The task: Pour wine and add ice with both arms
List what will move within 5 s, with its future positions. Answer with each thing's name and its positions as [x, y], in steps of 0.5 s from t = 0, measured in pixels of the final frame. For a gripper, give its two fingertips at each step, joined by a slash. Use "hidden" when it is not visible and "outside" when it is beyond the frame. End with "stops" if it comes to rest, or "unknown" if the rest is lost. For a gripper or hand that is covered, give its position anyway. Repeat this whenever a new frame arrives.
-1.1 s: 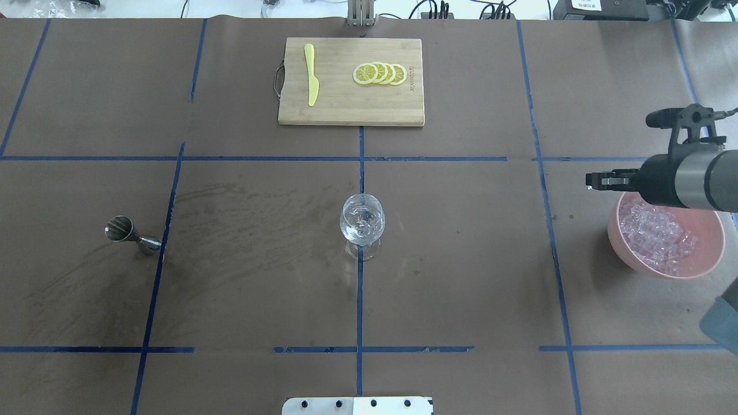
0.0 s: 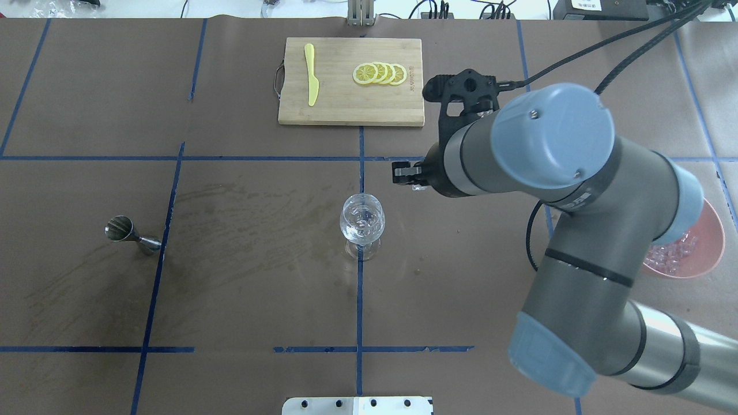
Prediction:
clear ice cube: [417, 186] [369, 217] [359, 222] [356, 219] [353, 217] [356, 218] stops
robot's right gripper: [411, 179]/[424, 178] [374, 209]/[387, 208] [361, 211]/[374, 210] [360, 205]/[373, 204] [355, 202]/[368, 201] [343, 203]/[380, 200] [359, 192]/[414, 188] [465, 139]/[518, 131] [644, 124]/[691, 104] outside outside

